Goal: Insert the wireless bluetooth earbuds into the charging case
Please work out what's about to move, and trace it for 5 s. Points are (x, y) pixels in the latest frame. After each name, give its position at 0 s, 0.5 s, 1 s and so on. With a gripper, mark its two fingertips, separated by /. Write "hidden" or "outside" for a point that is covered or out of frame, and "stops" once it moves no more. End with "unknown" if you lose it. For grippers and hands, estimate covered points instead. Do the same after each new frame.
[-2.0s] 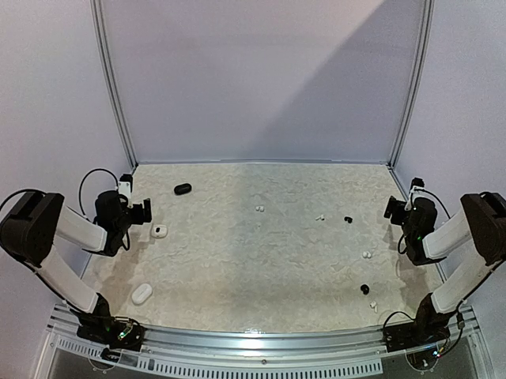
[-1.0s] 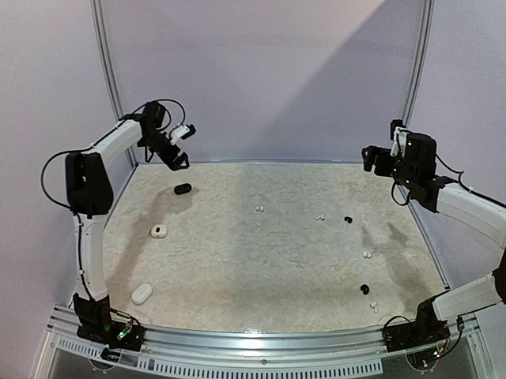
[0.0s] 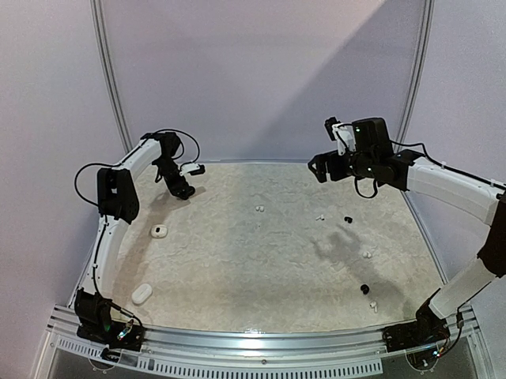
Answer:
black charging case: (187, 192) (191, 190) (213, 160) (237, 159) (242, 159) (244, 149) (246, 127) (236, 130) (234, 131) (235, 137) (235, 151)
robot's left gripper: (182, 190)/(186, 199) (186, 189)/(190, 196) (219, 139)/(217, 154) (240, 149)/(237, 165) (239, 149)/(237, 164) (224, 137)/(229, 170) (218, 134)/(218, 148) (226, 133)/(225, 141) (227, 134)/(226, 139) (224, 137)/(225, 161) (225, 148)/(224, 170)
robot's right gripper: (309, 165)/(336, 157) (305, 153)/(332, 148) (277, 135)/(299, 139) (245, 151)/(257, 154) (244, 159)/(248, 160) (252, 155)/(256, 154) (251, 136)/(252, 132) (243, 138)/(244, 132) (241, 137)/(242, 132) (245, 150)/(248, 143) (242, 158)/(244, 149)

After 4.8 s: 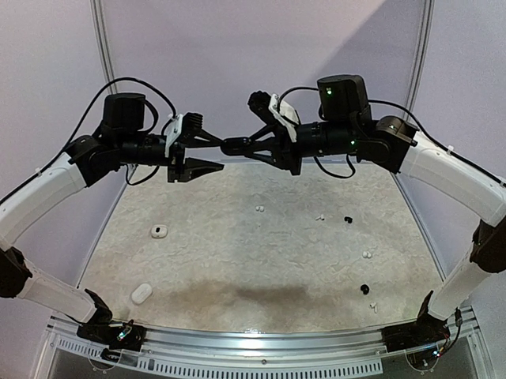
black charging case: (237, 146) (231, 159) (233, 144) (223, 97) (221, 92) (219, 90) (235, 126) (225, 167) (225, 166) (223, 148) (221, 133)
robot's left gripper: (223, 144)/(223, 168) (227, 153)/(227, 168) (226, 148)/(227, 158) (215, 97)/(216, 102) (215, 94)/(215, 98) (214, 92)/(215, 97) (212, 121)/(214, 146) (216, 150)/(214, 174) (218, 158)/(217, 173) (218, 152)/(218, 162) (214, 120)/(215, 124)
robot's right gripper: (244, 152)/(247, 144) (238, 165)/(240, 156) (236, 168)/(243, 146) (243, 107)/(256, 92) (226, 96)/(229, 91) (222, 94)/(223, 91) (237, 129)/(240, 124) (227, 171)/(229, 163) (223, 170)/(225, 162) (220, 181)/(226, 152) (236, 135)/(249, 113)

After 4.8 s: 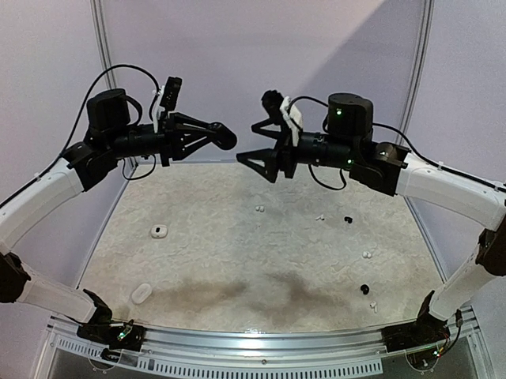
black charging case: (222, 136) (220, 128) (218, 121) (221, 128) (230, 145) (229, 153) (229, 155) (229, 158) (231, 162) (236, 168) (242, 172)
robot's left gripper: (214, 130)/(215, 135) (212, 114)/(212, 118) (210, 112)/(209, 116) (215, 136)/(215, 159) (221, 155)/(219, 172) (224, 158)/(224, 166) (225, 156)/(225, 166) (225, 157)/(225, 169) (225, 166)/(225, 177) (228, 172)/(228, 180) (234, 176)/(235, 182)
robot's right gripper: (237, 159)/(251, 130) (228, 132)/(235, 120) (225, 122)/(227, 117) (231, 135)/(234, 129) (237, 150)/(239, 140) (234, 160)/(236, 150) (228, 160)/(233, 140) (225, 162)/(230, 146) (227, 157)/(233, 142) (234, 159)/(240, 146) (246, 132)/(256, 120)

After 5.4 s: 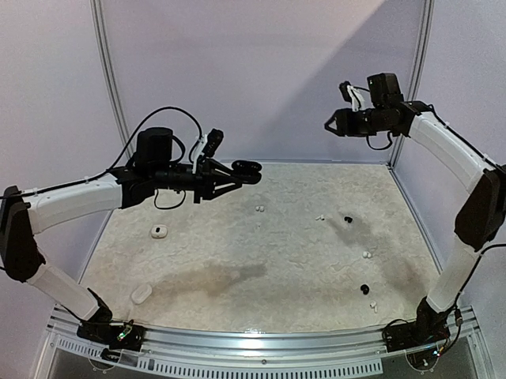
black charging case: (247, 172) (253, 180) (256, 186) (256, 186) (256, 185) (256, 185) (256, 185) (255, 185) (255, 185) (259, 193) (260, 196)
black earbud: (348, 220) (348, 220) (348, 220) (348, 220) (348, 220) (347, 222) (334, 202) (318, 176) (302, 151) (262, 177) (250, 188)
robot's left gripper: (239, 178)/(240, 183) (247, 185)/(247, 192) (249, 189)/(249, 197) (249, 189)/(249, 196) (249, 189)/(249, 196) (249, 188)/(249, 195) (249, 189)/(249, 196) (248, 190)/(248, 197) (248, 187)/(248, 195) (252, 195)/(252, 204) (254, 199)/(253, 208)
robot's right gripper: (324, 127)/(336, 128) (349, 187)/(357, 185) (351, 196)/(356, 194) (349, 213)/(355, 211) (347, 217)/(352, 214) (347, 219)/(351, 218) (346, 225)/(349, 224) (348, 222)/(350, 222) (313, 156)/(315, 154) (259, 169)/(259, 165) (255, 189)/(255, 185)

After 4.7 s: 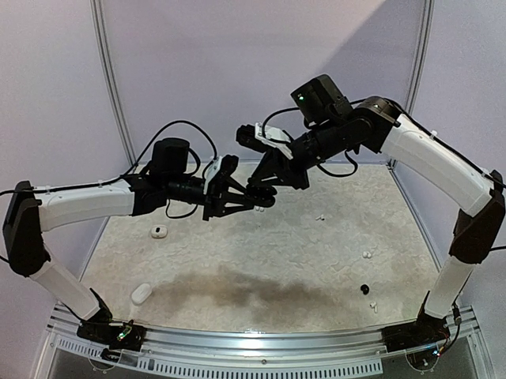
robot's right gripper: (254, 184)/(254, 180) (254, 192)/(254, 188) (254, 188)/(254, 184) (253, 183)/(254, 179) (251, 169)/(252, 164) (250, 184)/(250, 180) (250, 189)/(251, 186) (253, 192)/(254, 188) (252, 194)/(253, 186) (250, 193)/(251, 182) (248, 163)/(251, 148)

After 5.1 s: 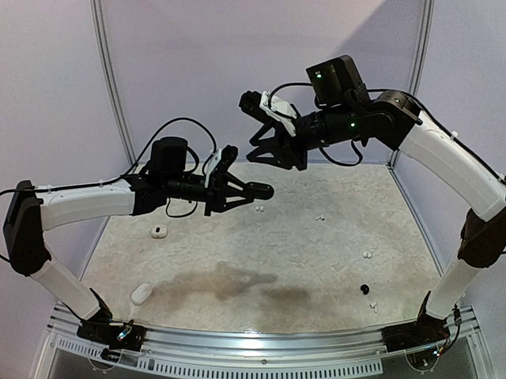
black earbud: (364, 289) (364, 289) (364, 289) (364, 289) (364, 289) (364, 289) (364, 289) (364, 289) (362, 288) (356, 288) (348, 266)
robot's right gripper: (249, 158)/(252, 143) (258, 199)/(264, 171) (259, 191)/(267, 166) (262, 180)/(271, 157) (258, 170)/(268, 148) (325, 187)/(341, 183) (365, 268)/(379, 267) (368, 284)/(378, 284) (364, 286)/(372, 286) (353, 287)/(357, 287) (352, 278)/(355, 278)

